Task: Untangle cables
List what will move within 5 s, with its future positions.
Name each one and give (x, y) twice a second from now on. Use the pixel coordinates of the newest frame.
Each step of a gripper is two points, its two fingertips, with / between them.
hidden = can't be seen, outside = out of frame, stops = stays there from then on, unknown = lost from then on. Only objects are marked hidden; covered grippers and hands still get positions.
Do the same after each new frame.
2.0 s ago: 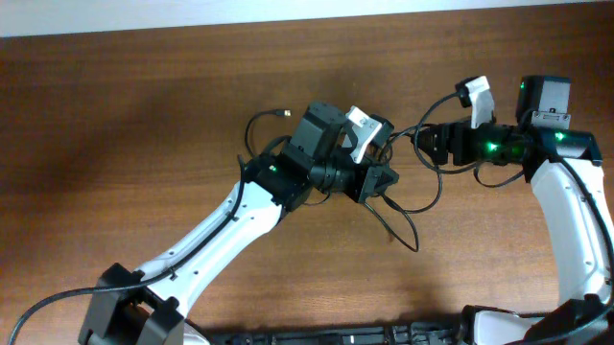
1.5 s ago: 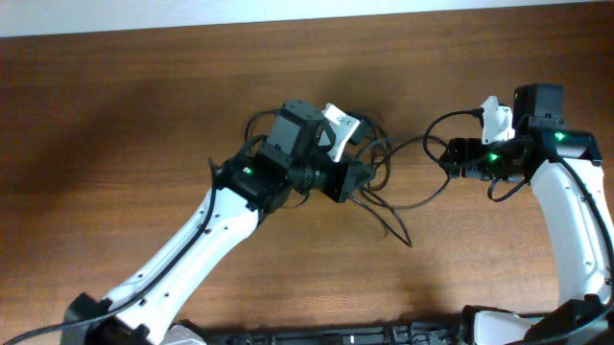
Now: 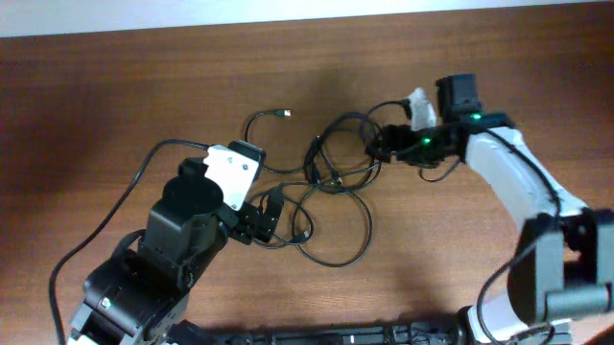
long black cable: (326, 199) (326, 199) (326, 199) (326, 199) (326, 196) (426, 193) (525, 189) (567, 197) (557, 215) (560, 230) (560, 230)
black cable with blue-tinted plugs: (328, 176) (328, 176) (328, 176) (328, 176) (324, 175) (332, 177) (341, 178) stops
robot's right gripper: (367, 150)/(396, 155) (351, 159)/(377, 168) (349, 152)/(375, 162) (343, 159)/(370, 170) (347, 156)/(348, 156) (406, 27)/(406, 27) outside outside outside outside (462, 116)/(501, 133)

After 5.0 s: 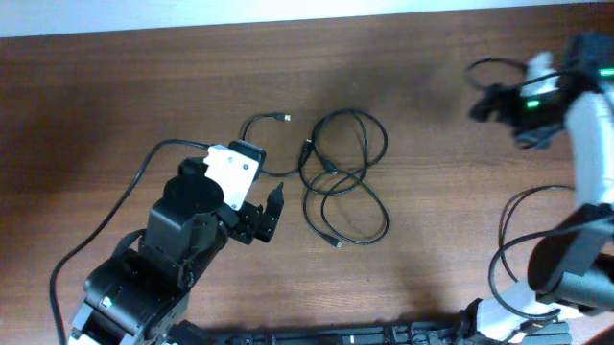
black cable with blue-tinted plugs: (344, 178) (344, 178) (344, 178) (344, 178) (342, 175) (333, 139) (425, 124) (518, 109) (553, 126) (549, 145) (547, 148)
robot's right gripper: (462, 116)/(501, 133) (362, 127)/(392, 146) (348, 151)/(372, 173) (343, 149)/(365, 173) (337, 156)/(345, 165) (333, 98)/(333, 98) outside outside outside (600, 65)/outside (440, 76)/(471, 95)

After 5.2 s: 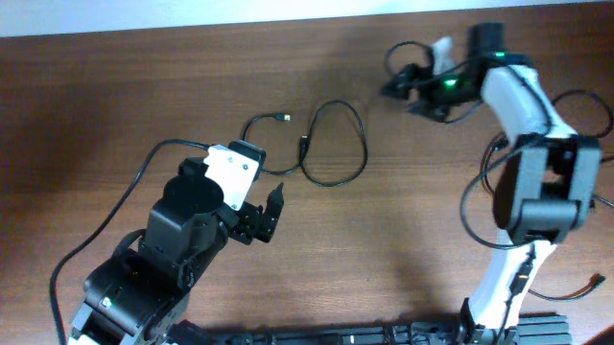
short black cable with silver plug: (308, 145) (308, 145) (308, 145) (308, 145) (376, 108) (460, 62) (505, 59) (523, 85) (537, 105) stops
robot's right gripper: (376, 92)/(400, 108) (297, 120)/(332, 124) (300, 113)/(333, 118) (295, 112)/(325, 120) (291, 91)/(291, 91) outside (600, 3)/(600, 3) (585, 24)/(597, 32) (544, 49)/(578, 72) (455, 25)/(511, 21) (443, 22)/(504, 13)

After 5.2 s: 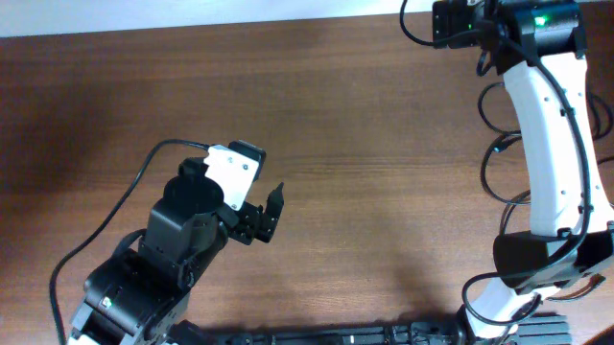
robot's left gripper: (224, 160)/(281, 185) (216, 187)/(270, 211) (230, 180)/(277, 206) (199, 183)/(250, 200) (184, 198)/(234, 206) stops
robot's right gripper: (443, 22)/(504, 13) (444, 22)/(504, 13) (444, 22)/(504, 13) (444, 22)/(505, 13) (444, 22)/(505, 13) (444, 22)/(505, 13) (444, 22)/(505, 13) (444, 22)/(504, 13) (450, 17)/(513, 9) outside (444, 57)/(501, 62)

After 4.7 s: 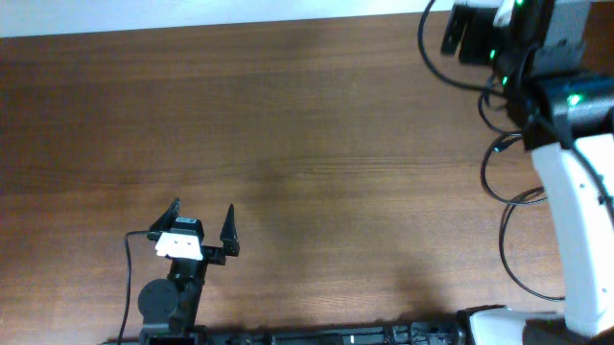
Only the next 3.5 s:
robot's right gripper: (452, 18)/(515, 23) (439, 75)/(494, 80) (439, 138)/(490, 139) (441, 162)/(490, 162) (433, 188)/(481, 189) (432, 188)/(483, 184) stops

